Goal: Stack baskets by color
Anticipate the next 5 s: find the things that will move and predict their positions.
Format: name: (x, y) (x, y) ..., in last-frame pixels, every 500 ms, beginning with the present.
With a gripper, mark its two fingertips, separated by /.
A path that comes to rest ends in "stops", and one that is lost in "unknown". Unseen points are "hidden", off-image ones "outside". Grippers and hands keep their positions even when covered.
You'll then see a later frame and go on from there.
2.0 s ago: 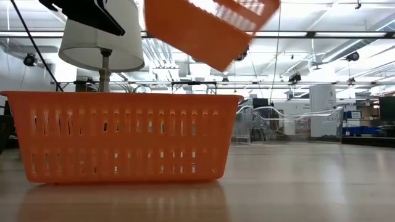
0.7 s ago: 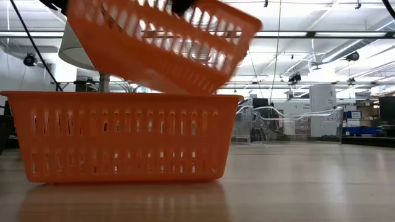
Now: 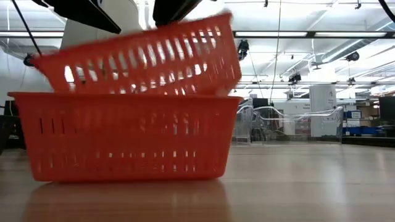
orange slotted basket: (141, 74) (133, 91) (133, 91) (121, 126) stops
black slotted basket: (2, 129) (2, 129) (2, 129) (2, 129) (2, 129) (2, 129) (2, 129) (2, 129) (2, 122) (6, 83) (39, 55)
robot's left gripper: (119, 31)/(115, 31) (118, 28)/(115, 26) (117, 22)/(113, 20) (118, 24)/(113, 22) (125, 42)/(123, 39) (70, 75)/(71, 71) outside outside outside outside outside
robot's right gripper: (157, 16)/(159, 22) (194, 2)/(191, 8) (220, 39)/(220, 39) (228, 72)/(228, 72) (228, 29)/(228, 29) outside outside outside outside outside outside

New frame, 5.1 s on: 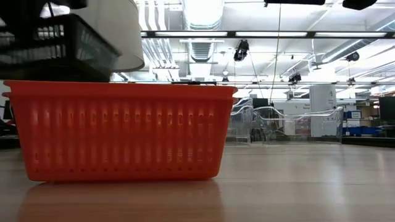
black slotted basket: (54, 53) (65, 85) hidden hidden hidden hidden hidden hidden hidden hidden hidden
robot's left gripper: (28, 45)/(28, 45) (52, 81)/(52, 81) (60, 102)/(60, 102) (57, 107)/(57, 107) (61, 107)/(57, 108) (110, 86)/(106, 86) (173, 7)/(173, 5) outside stops
robot's right gripper: outside outside outside (261, 2)/(261, 2) (261, 6)/(261, 6) (261, 6)/(261, 6) (262, 7)/(262, 7) (282, 11)/(282, 11) (359, 40)/(359, 43) outside outside

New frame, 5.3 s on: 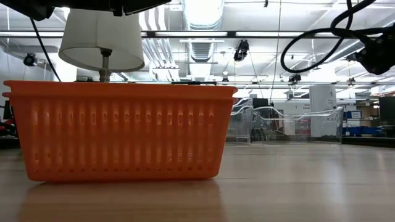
orange slotted basket: (121, 126) (121, 126) (121, 126) (121, 126) (121, 126) (119, 126) (103, 126) (99, 126) stops
orange slotted basket: (121, 137) (121, 137) (121, 137) (121, 137) (121, 137) (119, 137) (103, 138) (99, 138) stops
orange slotted basket: hidden hidden (359, 112) (292, 91) (225, 70) (200, 67) (185, 73) (166, 104) (154, 126) stops
robot's left gripper: outside outside outside outside (118, 10)/(115, 1) (116, 1)/outside outside outside (160, 31)/(160, 24) (178, 71)/(178, 62) (175, 94)/(175, 85)
robot's right gripper: outside outside (342, 87)/(342, 87) (254, 53)/(254, 53) (221, 38)/(221, 38) (206, 45)/(206, 45) (192, 33)/(190, 34) (192, 32)/(192, 32) (264, 13)/(264, 13) (301, 14)/(301, 14) (318, 35)/(318, 35)

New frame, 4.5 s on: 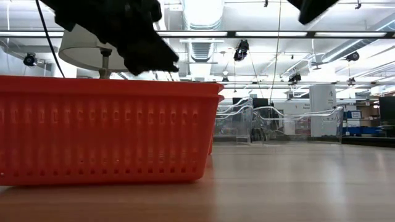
orange slotted basket: (154, 126) (155, 126) hidden hidden hidden hidden (177, 61) (177, 16) (158, 28) (128, 36) (107, 36)
robot's left gripper: (178, 71)/(178, 62) (175, 94)/(175, 85) (176, 99)/(176, 95) (173, 65)/(173, 65) (167, 111)/(164, 111) (169, 133)/(169, 133) (182, 45)/(182, 45) outside outside (131, 1)/(131, 1) (117, 20)/(117, 20)
robot's right gripper: (301, 14)/(301, 14) (318, 35)/(318, 35) (317, 36)/(317, 36) (319, 48)/(319, 48) (318, 55)/(318, 55) (319, 57)/(319, 57) (306, 76)/(306, 76) (301, 70)/(301, 70) (309, 61)/(309, 61) (312, 58)/(312, 58) (312, 58)/(312, 58)

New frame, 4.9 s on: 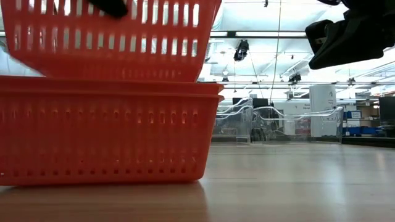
orange slotted basket: (108, 32) (101, 52) (97, 82) (96, 115) stops
clear plastic bin: (297, 125) (297, 125) (297, 125) (297, 125) (297, 125) (297, 125) (297, 125) (297, 125) (297, 125) (301, 123) (306, 120)
robot's left gripper: (120, 6)/(120, 6) (119, 26)/(119, 26) (113, 50)/(107, 47) outside outside (163, 14)/(162, 13) (130, 4)/(129, 4) (126, 12)/(126, 12) (126, 8)/(126, 7) (127, 8)/(126, 8) (130, 14)/(129, 14)
robot's right gripper: (312, 58)/(312, 58) (312, 58)/(312, 58) (312, 59)/(312, 59) (308, 51)/(308, 51) (293, 35)/(293, 35) (260, 57)/(260, 57) (248, 59)/(248, 59) (288, 90)/(287, 90) (293, 116)/(291, 115) (293, 132)/(293, 131) (294, 131)/(294, 131)

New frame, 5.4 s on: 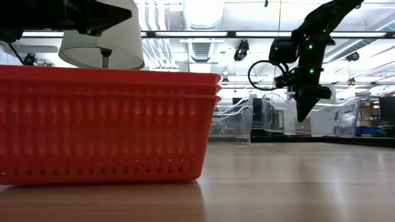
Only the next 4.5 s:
clear plastic bin: (310, 117) (297, 98) (284, 79) (269, 66) (243, 73) (217, 80) (215, 79) (212, 82) (209, 85) (209, 87)
robot's left gripper: (130, 15)/(130, 14) (129, 10)/(128, 9) outside outside outside stops
robot's right gripper: (297, 122)/(297, 122) (297, 102)/(297, 102) (285, 73)/(285, 73) (254, 68)/(254, 68) (220, 71)/(220, 71) (209, 79)/(209, 79) (206, 77)/(206, 77) (201, 84)/(201, 84) (196, 84)/(196, 84) (197, 84)/(197, 84)

